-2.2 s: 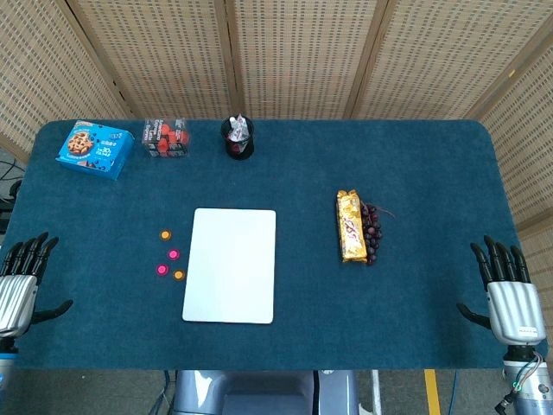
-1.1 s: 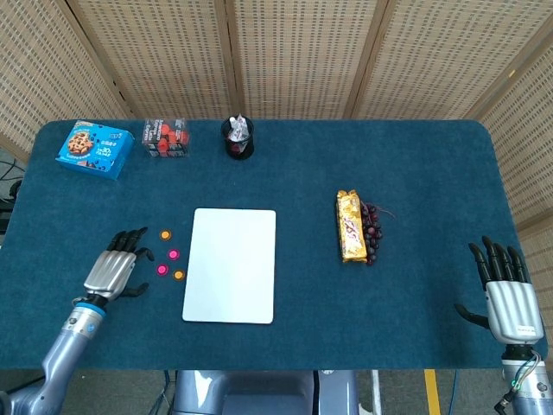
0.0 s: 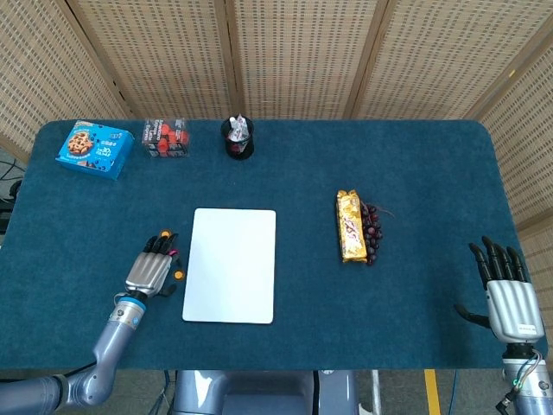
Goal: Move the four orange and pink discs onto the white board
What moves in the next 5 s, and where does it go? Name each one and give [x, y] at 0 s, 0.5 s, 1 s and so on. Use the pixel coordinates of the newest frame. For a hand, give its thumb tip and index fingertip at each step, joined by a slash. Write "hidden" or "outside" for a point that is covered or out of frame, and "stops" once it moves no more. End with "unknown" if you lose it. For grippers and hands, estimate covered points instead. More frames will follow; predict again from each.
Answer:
orange disc: [179, 275] [177, 278] [197, 282] [229, 293] stops
pink disc: [173, 254] [173, 254] [173, 254] [173, 254] [173, 254] [173, 254] [173, 254] [173, 254] [171, 255] [185, 256] [207, 261]
left robot hand: [175, 286]/[181, 265] [175, 284]/[179, 271] [195, 289]/[199, 275] [219, 296]/[227, 266] [193, 279]/[203, 235] [169, 264]/[175, 236] [168, 263]/[172, 242] [170, 264]/[174, 246] [170, 264]/[173, 248] [184, 263]/[186, 249] [203, 269]/[210, 234]

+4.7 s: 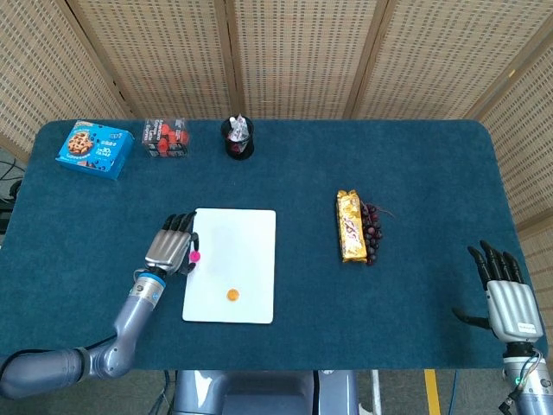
pink disc: [194, 256] [215, 265] stops
pink disc: hidden [159, 270] [159, 270] [159, 270] [159, 270] [156, 271] [185, 263] [194, 263] stops
left robot hand: [194, 264]/[196, 249] [210, 273]/[219, 224] [161, 275]/[166, 252] [151, 280]/[156, 257] [157, 278]/[162, 259] [156, 278]/[157, 264] [184, 270]/[186, 256] [192, 271]/[197, 247] [176, 259]/[182, 217] [164, 250]/[168, 217] [159, 246]/[162, 223]

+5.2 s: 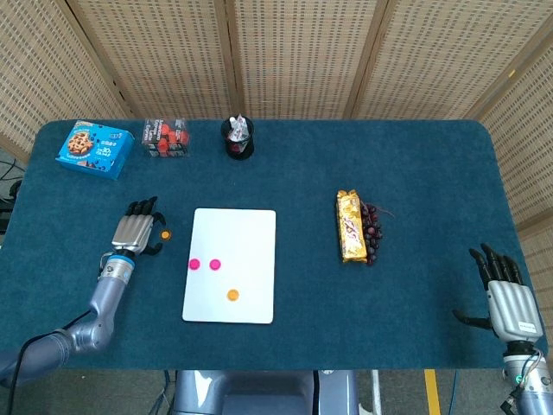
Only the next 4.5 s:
orange disc: [165, 234] [165, 234] [168, 238] [164, 238] [189, 263] [205, 285] [211, 294] stops
left robot hand: [161, 245]/[164, 224] [162, 244]/[164, 227] [165, 245]/[167, 232] [161, 244]/[163, 232] [185, 270]/[189, 256] [200, 291]/[204, 278] [206, 297]/[211, 285] [203, 294]/[209, 280] [161, 292]/[159, 260] [85, 296]/[66, 234]

